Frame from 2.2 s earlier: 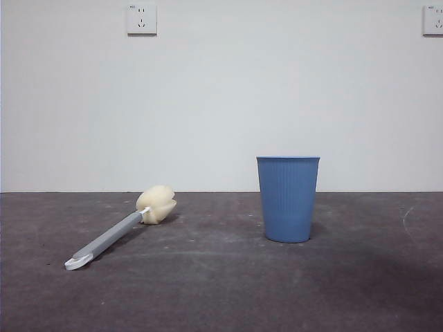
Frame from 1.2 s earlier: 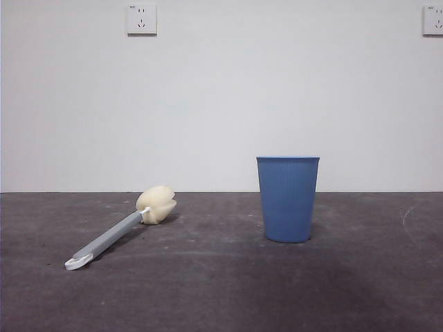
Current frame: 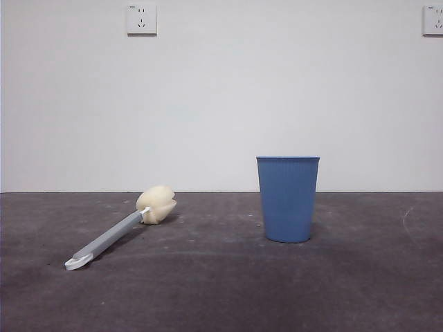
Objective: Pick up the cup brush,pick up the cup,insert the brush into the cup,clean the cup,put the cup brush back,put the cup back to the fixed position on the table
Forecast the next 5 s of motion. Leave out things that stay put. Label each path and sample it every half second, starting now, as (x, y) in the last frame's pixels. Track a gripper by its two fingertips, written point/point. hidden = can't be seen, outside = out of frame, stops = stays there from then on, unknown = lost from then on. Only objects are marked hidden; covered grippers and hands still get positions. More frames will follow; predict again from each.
cup brush with gray handle and cream sponge head: (127, 223) (127, 223) (127, 223) (127, 223) (127, 223) (131, 224) (134, 200) (116, 139) (95, 86) (93, 86) (92, 88)
left gripper: outside (1, 75)/(51, 60) (58, 201)/(128, 196) (61, 248)/(129, 249) (80, 251)/(116, 254) (86, 255)/(107, 258) (88, 227)/(106, 231) (59, 159)/(77, 165) (25, 104)/(43, 110) (19, 103)/(36, 108) (17, 104)/(32, 111)
right gripper: outside outside (431, 10)/(442, 48) (430, 10)/(442, 48) (430, 10)/(442, 48) (429, 10)/(442, 48) (420, 7)/(442, 48) (371, 61)/(409, 103) (315, 141)/(366, 175) (287, 198)/(339, 213) (262, 219)/(306, 227)

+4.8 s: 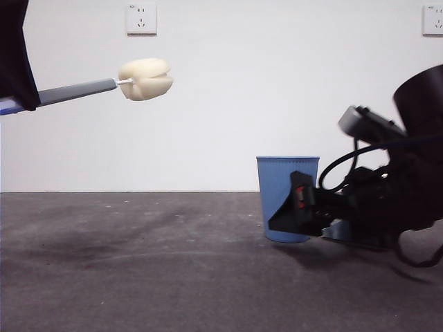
cup brush with gray handle and cream sponge head: (92, 88) (91, 88) (93, 89) (103, 101) (110, 125) (159, 129) (192, 138) (186, 122) (167, 108) (192, 123) (139, 99)
blue ribbed plastic cup: (288, 198) (288, 197) (292, 185) (307, 125) (342, 136) (325, 121) (301, 121) (295, 119) (299, 120) (299, 120) (300, 113)
left gripper: (17, 104)/(33, 111) (17, 104)/(32, 111) (15, 106)/(30, 112) (1, 119)/(13, 123) outside (22, 137)/(29, 142) (98, 151)/(104, 157) (84, 127)/(89, 133) (50, 95)/(53, 102) (91, 124)/(96, 131) (8, 101)/(12, 107)
right gripper: (269, 225)/(317, 234) (251, 210)/(289, 215) (261, 208)/(289, 210) (288, 164)/(317, 154) (363, 182)/(366, 153) (351, 165)/(342, 139) (334, 163)/(320, 135) (331, 160)/(314, 133) (333, 160)/(317, 133) (334, 162)/(318, 134) (326, 159)/(318, 132)

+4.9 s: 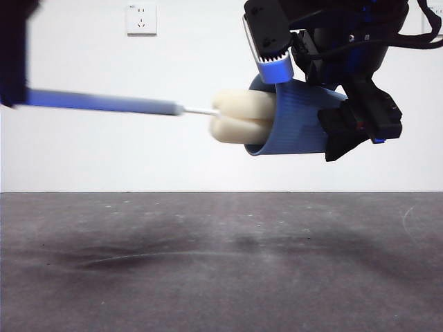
cup brush with gray handle and cream sponge head: (145, 107) (95, 42) (152, 127) (147, 205) (141, 223) stops
blue ribbed plastic cup: (299, 116) (306, 94) (343, 0) hidden hidden hidden (309, 62) (298, 159) (309, 186) (310, 194) (311, 198)
left gripper: (8, 101)/(12, 107) outside (103, 151)/(121, 155) (107, 229)/(123, 237) (100, 239)/(125, 243) (95, 203)/(152, 198) (60, 121)/(135, 100) (22, 47)/(96, 13) outside outside outside
right gripper: (328, 160)/(317, 133) (310, 149)/(322, 123) outside outside outside outside (273, 82)/(311, 84) (270, 190)/(302, 186) (280, 214)/(312, 212) (277, 227)/(315, 226) (283, 235)/(329, 234)

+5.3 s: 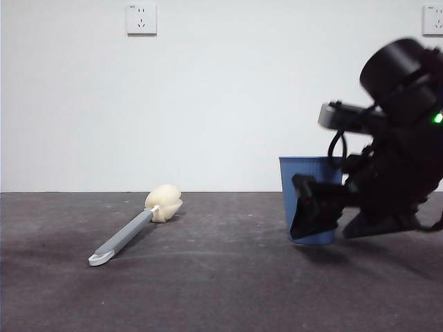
right gripper: (292, 237)/(343, 234) (311, 191)/(366, 205) outside outside outside outside outside outside outside outside outside

